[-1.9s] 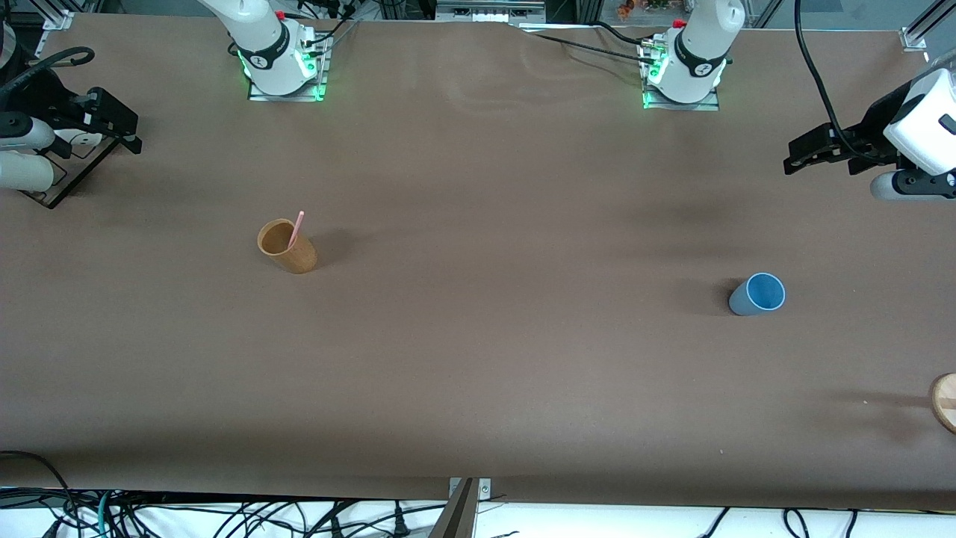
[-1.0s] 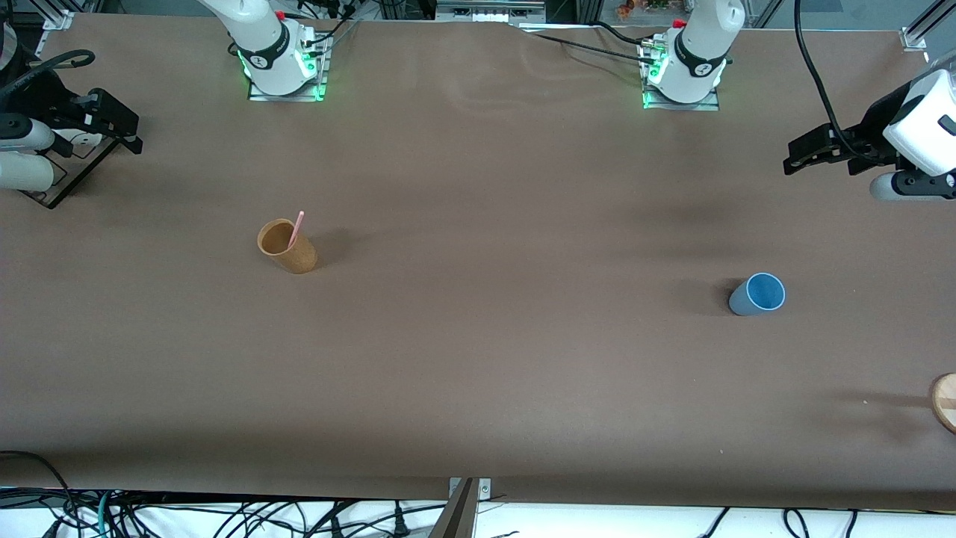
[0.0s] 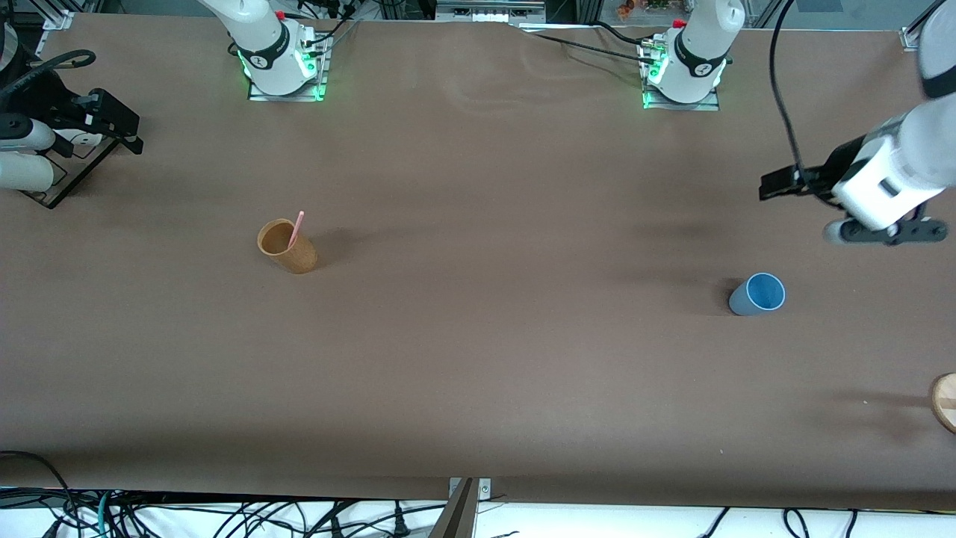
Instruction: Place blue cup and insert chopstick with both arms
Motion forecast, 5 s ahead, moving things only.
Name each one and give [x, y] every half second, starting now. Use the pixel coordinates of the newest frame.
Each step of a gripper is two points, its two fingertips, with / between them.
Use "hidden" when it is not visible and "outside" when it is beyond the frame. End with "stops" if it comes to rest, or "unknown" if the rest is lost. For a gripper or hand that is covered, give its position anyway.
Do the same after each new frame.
blue cup: [757, 294] [757, 294] [757, 294] [757, 294] [757, 294] [757, 294] [755, 290] [743, 286] [666, 291] hidden hidden
robot's left gripper: [764, 192]/[820, 192] [753, 220]/[809, 220] [777, 261]/[827, 262] [774, 284]/[820, 283] [765, 288]/[808, 287] [757, 290]/[797, 289] [763, 287]/[778, 287] [764, 284]/[767, 284] [648, 288]/[651, 289] [520, 266]/[523, 266] [476, 255]/[479, 255]

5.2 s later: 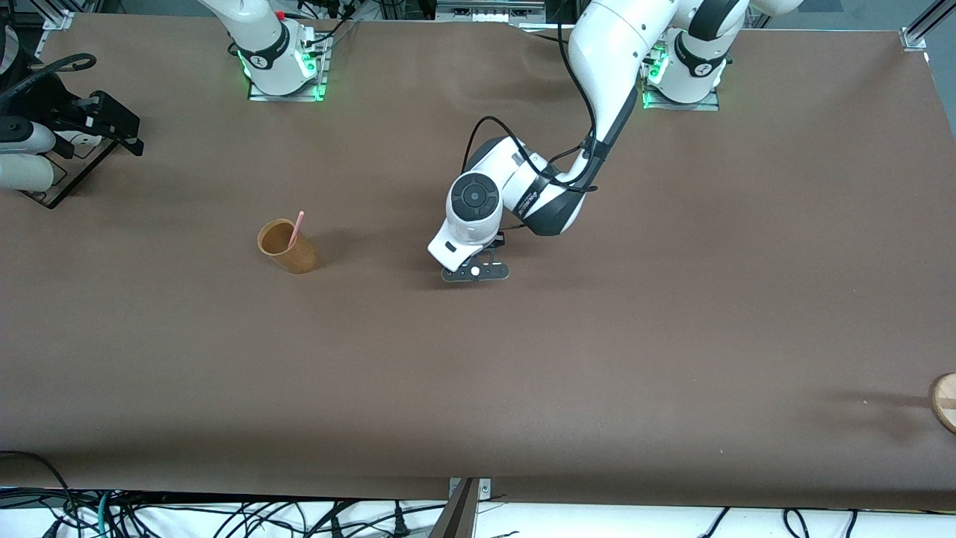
robot's left gripper: [469, 248]/[472, 248] [470, 244]/[489, 243] [524, 244]/[573, 246] [644, 264]/[702, 265] [769, 253]/[827, 244] [809, 220]/[867, 211] [807, 194]/[864, 188] [797, 188]/[854, 186] [797, 195]/[854, 193] stops
robot's right gripper: [74, 153]/[138, 151] [114, 173]/[173, 164] [191, 214]/[241, 195] [250, 244]/[291, 219] [267, 242]/[303, 215] [263, 243]/[299, 217] [251, 278]/[283, 244] [238, 254]/[263, 216] [261, 233]/[281, 194] [282, 246]/[299, 212] [293, 236]/[296, 229]

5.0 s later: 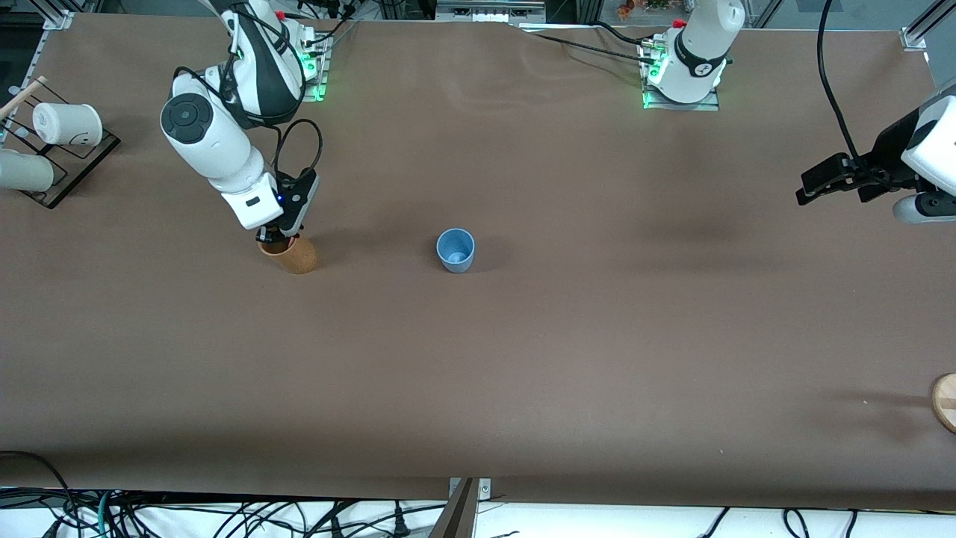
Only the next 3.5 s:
pink chopstick: hidden [279, 229] [287, 208] [418, 213] [459, 232] hidden [460, 262] [460, 262]
robot's right gripper: [293, 236]/[296, 229] [279, 231]/[281, 228] [285, 211]/[287, 207] [419, 222]/[422, 218] [461, 232]/[464, 228] [455, 245]/[460, 241] [403, 258]/[436, 232] [215, 236]/[269, 218]

